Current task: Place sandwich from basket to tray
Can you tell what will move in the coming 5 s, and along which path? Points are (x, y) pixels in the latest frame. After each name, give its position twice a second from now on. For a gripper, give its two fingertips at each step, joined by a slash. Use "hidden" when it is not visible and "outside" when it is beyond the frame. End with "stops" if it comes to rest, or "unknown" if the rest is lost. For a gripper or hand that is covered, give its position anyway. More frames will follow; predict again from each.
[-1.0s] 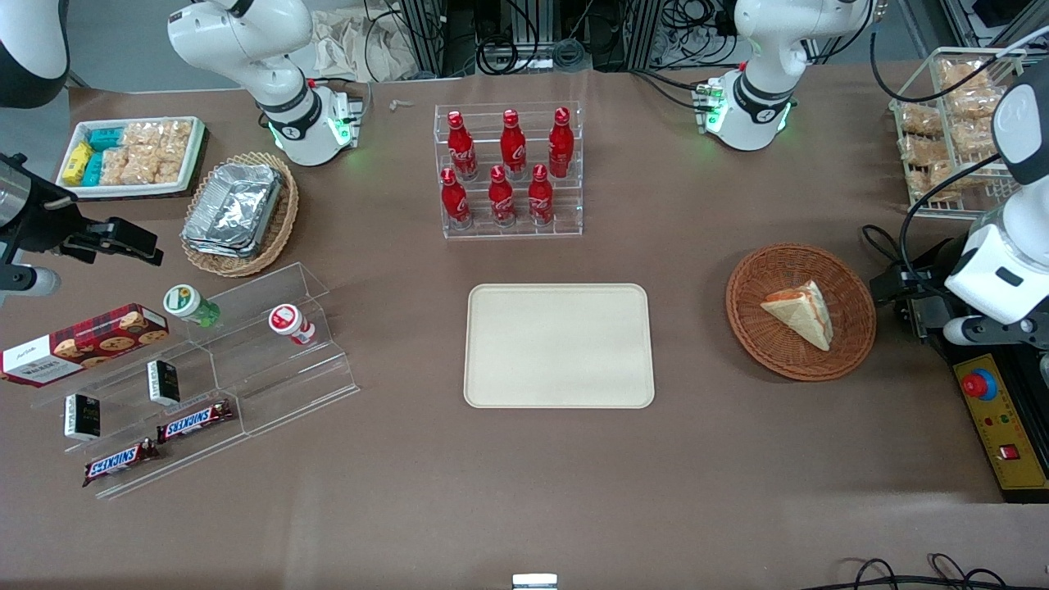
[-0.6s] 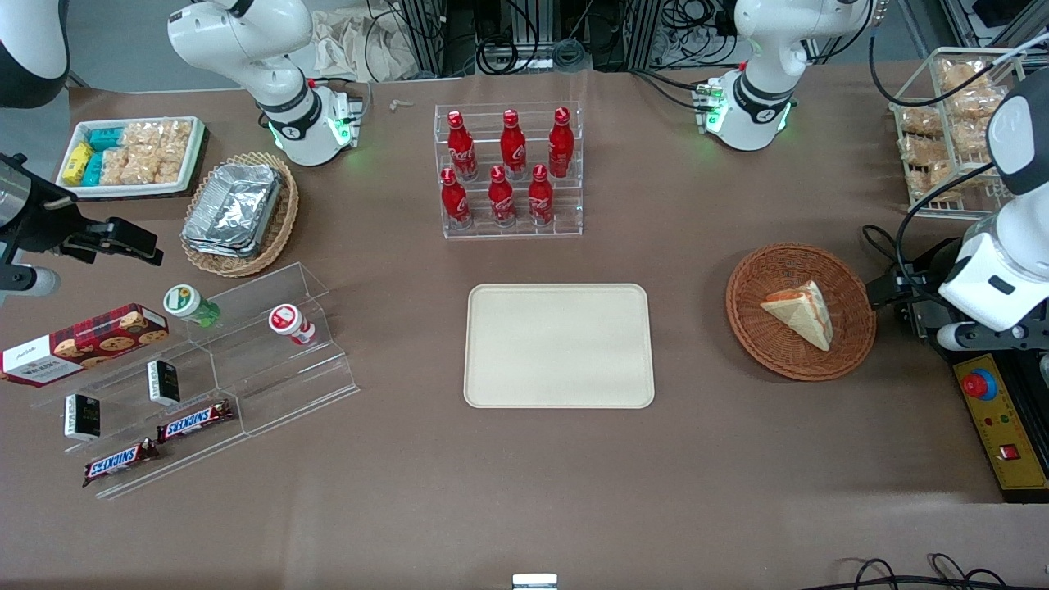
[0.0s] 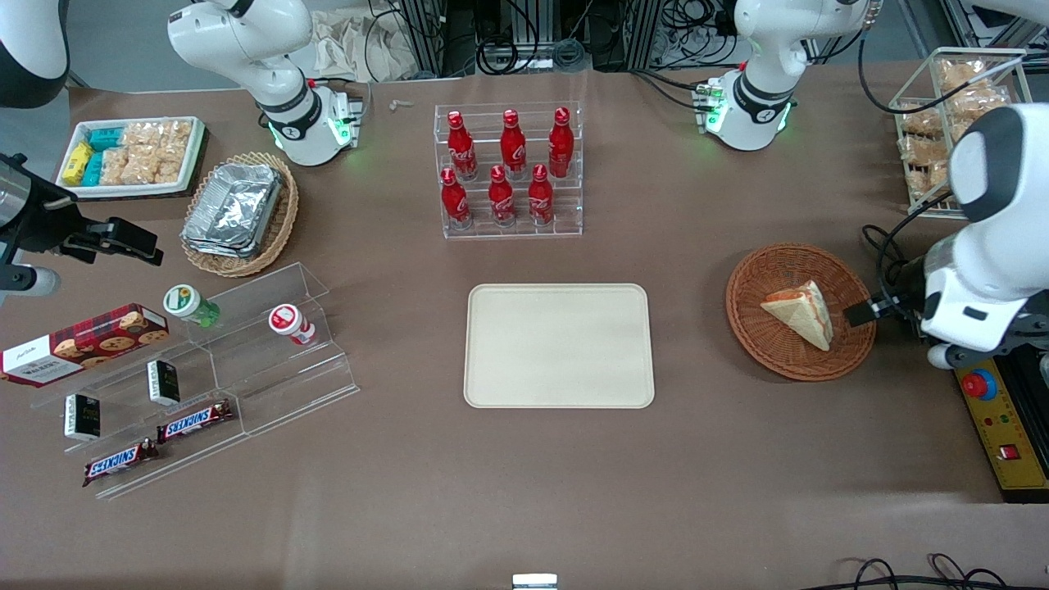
triangular sandwich: (802, 313) (802, 313) (802, 313) (802, 313) (802, 313) (816, 315) (830, 316) (837, 318) (767, 318) (669, 336) (631, 349)
gripper: (851, 319)/(904, 296) (810, 316)/(841, 282) (805, 309)/(829, 273) (795, 314)/(817, 279) (788, 318)/(809, 284) (793, 311)/(802, 297) (803, 314)/(810, 302) (836, 310)/(844, 302) (774, 301)/(785, 295) (646, 321)/(656, 318) (623, 330)/(633, 328)

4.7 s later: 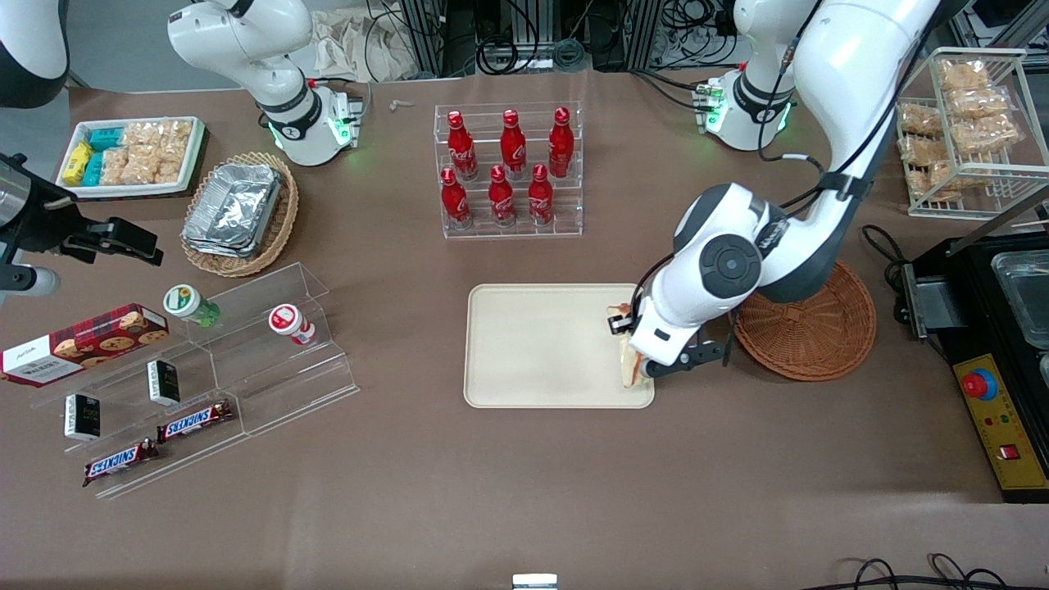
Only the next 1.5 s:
gripper: (627, 329)/(637, 326) (620, 337)/(630, 335) (619, 345)/(628, 342) (607, 350)/(642, 342)

